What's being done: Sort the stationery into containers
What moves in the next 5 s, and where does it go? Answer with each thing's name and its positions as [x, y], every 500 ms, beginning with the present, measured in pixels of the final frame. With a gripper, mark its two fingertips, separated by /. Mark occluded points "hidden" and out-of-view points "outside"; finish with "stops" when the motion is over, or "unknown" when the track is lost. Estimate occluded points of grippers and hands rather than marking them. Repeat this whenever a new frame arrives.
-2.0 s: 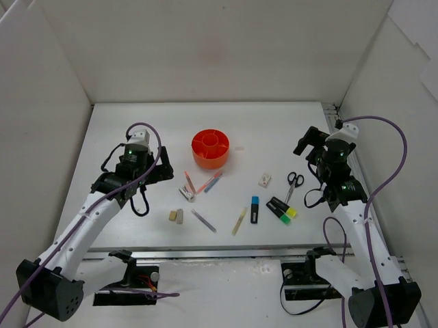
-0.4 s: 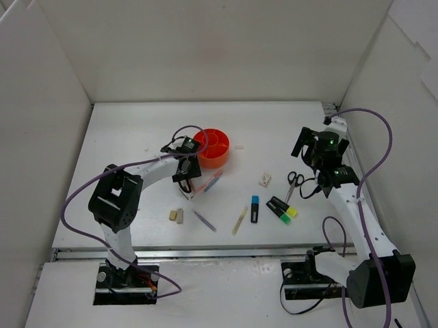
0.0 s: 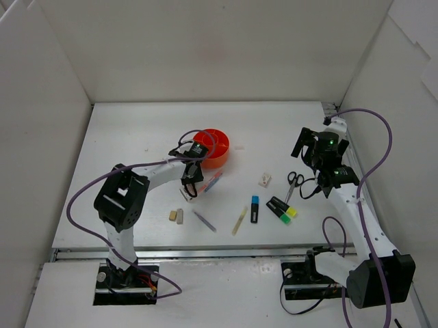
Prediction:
orange highlighter pen: hidden hidden [183, 178] [179, 170] [174, 174] [172, 175] [172, 176] [171, 175] [174, 174] [192, 168] [209, 166]
clear pen cap: [239, 148] [239, 148] [239, 148] [239, 148] hidden hidden hidden hidden hidden [248, 104] [224, 129]
robot's left gripper: [193, 182]/[197, 181] [196, 182]/[196, 182] [184, 171]/[184, 171] [179, 171]/[180, 171] [175, 176]/[175, 176] [172, 176]/[173, 176] [173, 178]/[173, 178] [172, 177]/[172, 177] [176, 174]/[176, 174] [192, 173]/[193, 173] [211, 168]/[211, 168]
robot's right gripper: [299, 146]/[323, 154] [299, 147]/[323, 154] [270, 142]/[291, 132] [248, 135]/[258, 117] [238, 148]/[243, 132] [240, 150]/[243, 141] [238, 149]/[238, 145] [238, 148]/[238, 148] [242, 142]/[242, 141] [248, 107]/[248, 106] [221, 136]/[221, 137]

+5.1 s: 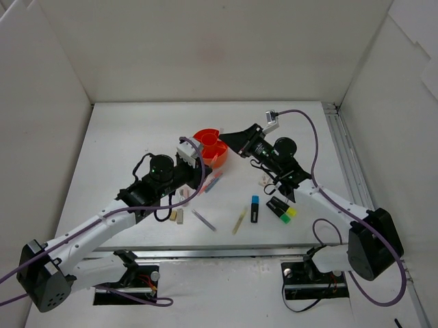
clear pen cap: [221, 133] [220, 137] [217, 140] [218, 140] [217, 140] [214, 142] [214, 141] [214, 138] [213, 138] [212, 139] [210, 141]
robot's right gripper: [220, 136]/[221, 137] [218, 142]/[218, 142] [215, 145]/[216, 145] [216, 144]/[217, 144] [216, 144]/[217, 144] [212, 146]/[213, 146] [213, 145]/[214, 145] [213, 143]/[213, 143] [212, 142]/[213, 142] [212, 143]/[212, 142] [209, 146]/[209, 146]

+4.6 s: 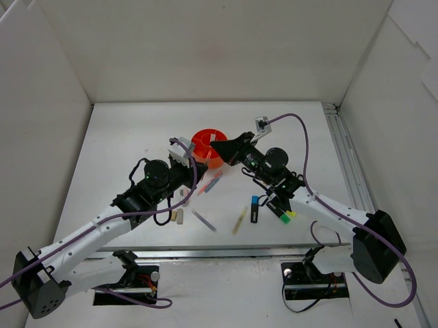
orange highlighter pen: [206, 165] [204, 164] [202, 163] [202, 159] [202, 149] [201, 140] hidden hidden [187, 108] [193, 135] [204, 147]
clear pen cap: [212, 139] [210, 141] [208, 144] [206, 142] [206, 135] [206, 128] hidden hidden [185, 96] [193, 123] [206, 135]
robot's left gripper: [207, 166]/[207, 166] [205, 166]/[206, 166] [204, 165]/[204, 165] [204, 161]/[204, 161] [204, 151]/[204, 151] [202, 137]/[202, 138] [197, 142]/[198, 142] [190, 94]/[191, 94] [187, 112]/[188, 113] [195, 140]/[195, 140] [207, 152]/[207, 152]
robot's right gripper: [211, 143]/[212, 143] [209, 146]/[209, 146] [207, 147]/[208, 147] [205, 148]/[205, 148] [204, 143]/[205, 142] [201, 132]/[201, 131] [198, 138]/[198, 137] [196, 201]/[196, 201] [207, 178]/[210, 175] [211, 156]/[228, 144] [198, 140]/[213, 130]

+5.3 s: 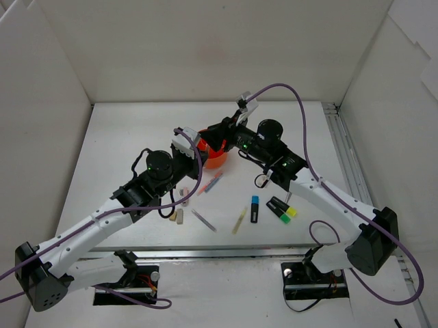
orange highlighter pen: [205, 150] [205, 150] hidden hidden [203, 181] [217, 160] [225, 136] hidden [224, 145] stops
robot's left gripper: [208, 154]/[208, 154] [207, 153]/[207, 154] [202, 156]/[202, 156] [200, 159]/[200, 159] [199, 138]/[199, 138] [169, 140]/[196, 149] [156, 176]/[181, 177] [158, 185]/[182, 185] [164, 188]/[188, 190] [182, 181]/[202, 192] [206, 180]/[222, 194]
robot's right gripper: [200, 133]/[206, 129] [199, 134]/[200, 133] [197, 139]/[198, 139] [202, 142]/[203, 142] [197, 167]/[198, 167] [222, 142]/[223, 142] [223, 114]/[224, 114] [216, 123]/[218, 122] [219, 130]/[238, 126] [244, 157]/[267, 158] [269, 162]/[294, 167]

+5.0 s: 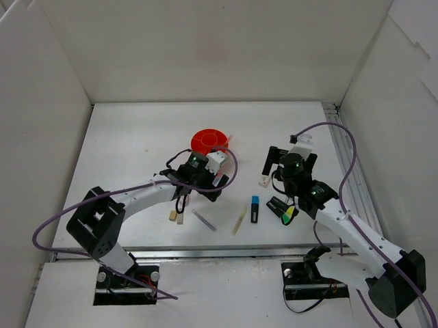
slim blue highlighter pen: [213, 183] hidden hidden [227, 180] [238, 161] [239, 163] [240, 162] [243, 146] [228, 137] hidden [222, 141]
robot's left gripper: [204, 180]/[221, 193] [214, 185]/[228, 198] [218, 186]/[226, 193] [223, 189]/[224, 189] [233, 169]/[233, 169] [237, 172]/[237, 172] [232, 166]/[241, 176] [205, 160]/[225, 177] [186, 169]/[207, 181] [191, 171]/[209, 182] [198, 174]/[213, 184]
robot's right gripper: [268, 161]/[292, 166] [279, 163]/[303, 170] [282, 165]/[306, 172] [285, 165]/[309, 173] [249, 162]/[266, 165] [238, 160]/[243, 161] [237, 161]/[238, 161] [241, 141]/[243, 141] [224, 125]/[226, 125] [216, 135]/[222, 134] [224, 129]/[237, 126]

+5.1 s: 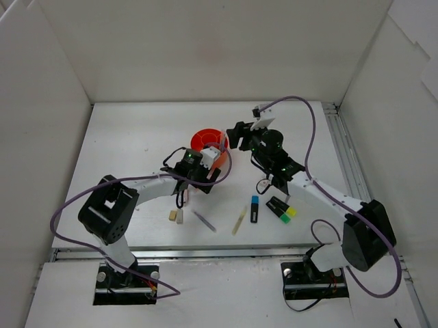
thin neon orange pen: [207, 182] [215, 184] [224, 165] [233, 136] [232, 121] [230, 126] [227, 131] [227, 134] [227, 139] stops
robot's left gripper: [199, 175]/[213, 185] [212, 182]/[215, 184] [219, 186]/[219, 186] [231, 132]/[232, 132] [232, 125]/[232, 125] [230, 128]/[230, 128] [226, 136]/[227, 136] [224, 136]/[230, 139] [220, 132]/[237, 141] [202, 130]/[224, 140] [160, 190]/[184, 189]
robot's right gripper: [229, 130]/[242, 127] [253, 138]/[268, 137] [269, 144]/[284, 144] [275, 146]/[290, 147] [278, 145]/[293, 147] [272, 147]/[287, 148] [271, 147]/[287, 148] [270, 148]/[286, 148] [264, 149]/[286, 149] [241, 169]/[263, 166] [222, 210]/[244, 207]

